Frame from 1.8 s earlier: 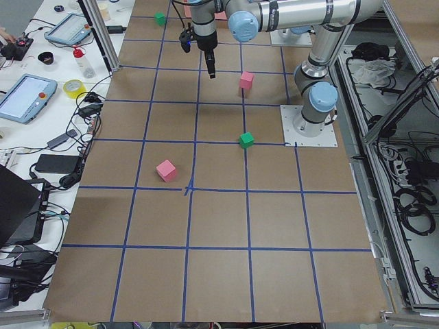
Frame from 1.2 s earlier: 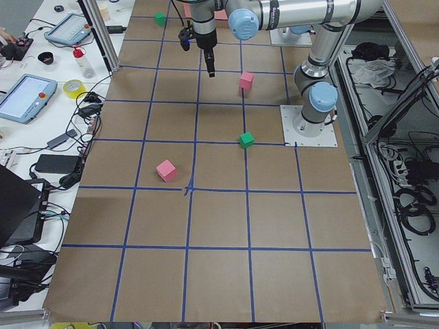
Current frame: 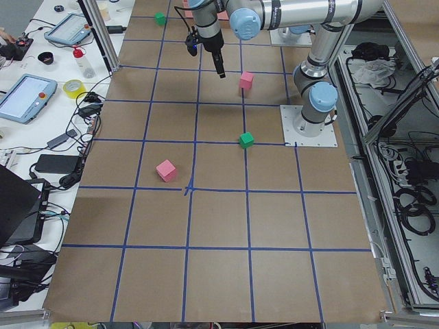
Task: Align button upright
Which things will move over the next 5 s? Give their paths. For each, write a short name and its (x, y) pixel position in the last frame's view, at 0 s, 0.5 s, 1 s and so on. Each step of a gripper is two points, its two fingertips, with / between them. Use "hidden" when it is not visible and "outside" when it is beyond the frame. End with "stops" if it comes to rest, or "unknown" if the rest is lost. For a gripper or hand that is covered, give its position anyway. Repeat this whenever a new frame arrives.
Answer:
robot's left gripper: (223, 78)/(220, 63) (208, 76)/(206, 61) (198, 72)/(196, 56) (195, 63)/(195, 47) (194, 62)/(194, 47) (192, 62)/(193, 48) (194, 53)/(195, 38) (186, 52)/(188, 36) (194, 58)/(195, 43) (210, 62)/(208, 47) (197, 59)/(197, 44)
robot's right gripper: outside outside outside outside (204, 3)/outside (206, 9)/(208, 2) (210, 11)/(211, 6) (211, 4)/(212, 1) outside outside (189, 18)/(188, 15)

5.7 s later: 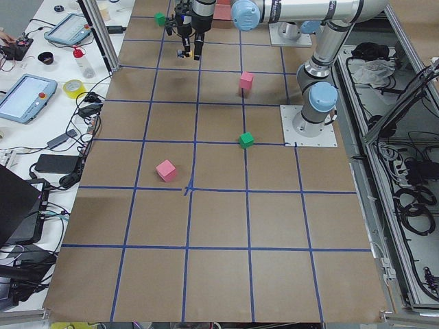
yellow-capped push button: (184, 53) (184, 63) (185, 69) stops
robot's left gripper: (197, 60)/(198, 46) (205, 65)/(205, 51) (204, 65)/(204, 51) (203, 64)/(204, 50) (202, 62)/(202, 49) (198, 53)/(201, 41) (204, 56)/(206, 44) (205, 62)/(204, 50) (199, 71)/(198, 60) (194, 74)/(193, 64) (189, 73)/(189, 64)
robot's right gripper: (188, 57)/(187, 54) (188, 70)/(187, 67) (188, 73)/(188, 69) (188, 73)/(187, 69) (188, 64)/(186, 55) (191, 33)/(189, 25) (195, 3)/outside outside outside outside outside

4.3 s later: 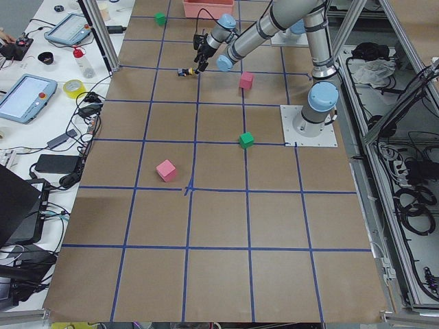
yellow-capped push button: (185, 72) (185, 72) (185, 72) (185, 72) (185, 72) (186, 70) (189, 65) (192, 60) (196, 56) (201, 57) hidden
robot's left gripper: (196, 74)/(195, 63) (190, 74)/(190, 64) (188, 74)/(188, 65) (189, 78)/(190, 70) (188, 77)/(188, 70) (188, 75)/(188, 71) (183, 69)/(183, 64) (187, 61)/(187, 56) (201, 55)/(197, 49) (205, 56)/(200, 52) (205, 59)/(200, 57)

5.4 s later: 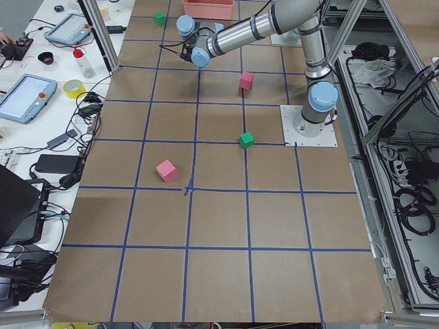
robot's left gripper: (204, 60)/(198, 58) (203, 62)/(197, 60) (202, 63)/(196, 61) (205, 63)/(191, 58) (199, 61)/(186, 51) (206, 62)/(200, 49) (215, 55)/(216, 43) (207, 40)/(210, 28) (198, 47)/(202, 35) (201, 55)/(204, 42) (202, 56)/(204, 42)

